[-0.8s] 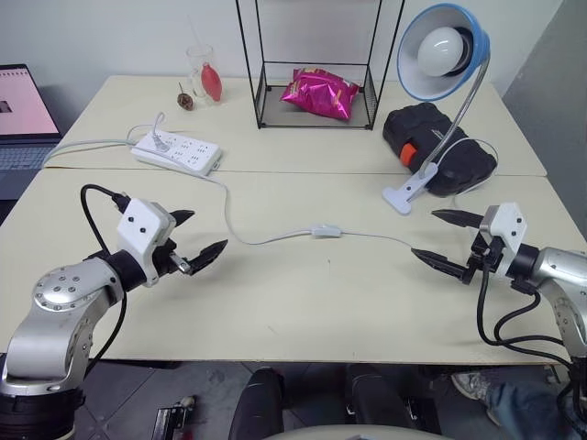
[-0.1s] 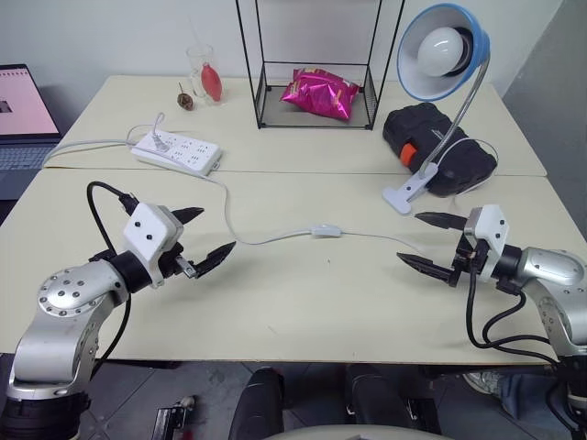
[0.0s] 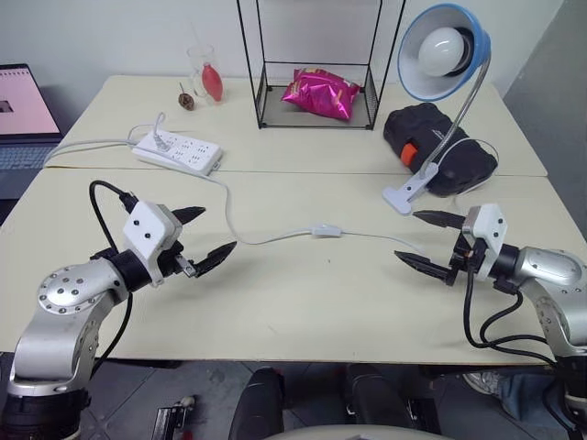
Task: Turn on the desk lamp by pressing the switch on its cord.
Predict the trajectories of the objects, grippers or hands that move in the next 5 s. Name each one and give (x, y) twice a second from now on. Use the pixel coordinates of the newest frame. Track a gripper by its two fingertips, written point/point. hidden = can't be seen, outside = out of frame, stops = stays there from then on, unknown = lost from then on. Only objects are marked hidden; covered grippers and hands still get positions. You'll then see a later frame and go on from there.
white inline cord switch: (327, 231) (327, 231) (327, 231) (327, 231) (329, 227) (334, 216) (338, 205) stops
left gripper: (206, 209)/(238, 241) (267, 205)/(289, 231) (302, 212)/(319, 233) (312, 221)/(327, 238) (317, 220)/(330, 234) (325, 212)/(335, 224) (330, 203)/(339, 214) stops
right gripper: (412, 214)/(393, 251) (395, 218)/(374, 254) (385, 222)/(360, 257) (382, 225)/(356, 260) (373, 226)/(352, 257) (350, 228)/(342, 246) (328, 223)/(330, 230) (329, 208)/(332, 219) (330, 193)/(334, 208) (330, 200)/(334, 209) (329, 202)/(333, 210)

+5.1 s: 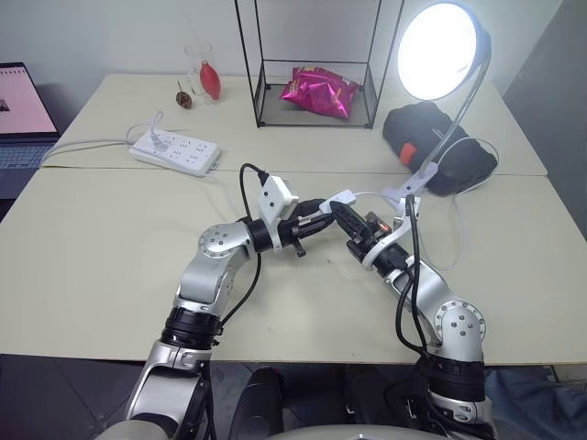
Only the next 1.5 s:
white inline cord switch: (338, 201) (329, 208) (320, 231) (317, 233)
left gripper: (329, 202)/(338, 214) (322, 207)/(331, 219) (313, 229)/(320, 240) (303, 227)/(317, 249)
right gripper: (329, 202)/(333, 210) (338, 223)/(342, 230) (366, 225)/(349, 254) (376, 223)/(356, 260)

